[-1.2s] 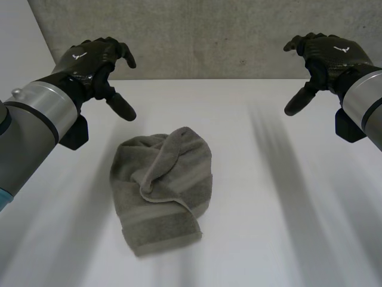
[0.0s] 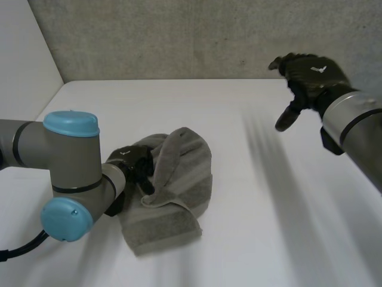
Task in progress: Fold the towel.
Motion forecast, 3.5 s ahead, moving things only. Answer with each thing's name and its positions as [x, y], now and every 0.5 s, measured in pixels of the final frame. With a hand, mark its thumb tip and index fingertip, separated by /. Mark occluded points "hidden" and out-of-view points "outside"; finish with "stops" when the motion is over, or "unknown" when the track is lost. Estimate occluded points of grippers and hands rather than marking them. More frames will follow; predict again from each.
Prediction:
gray towel: [162, 187] [163, 187] [163, 188] [176, 171] [193, 169] [199, 164] [201, 158] [202, 154]
left robot hand: [151, 192]/[151, 173] [154, 195]/[154, 174] [156, 198]/[156, 176] [145, 166]/[147, 147] [140, 135]/[145, 120] [138, 144]/[144, 131] [136, 163]/[144, 150] [135, 174]/[143, 162]
right robot hand: [279, 129]/[269, 68] [236, 138]/[227, 99] [194, 147]/[184, 129] [220, 114]/[207, 104] [244, 129]/[229, 120] [253, 150]/[237, 140] [260, 170]/[242, 157] [264, 182]/[245, 168]

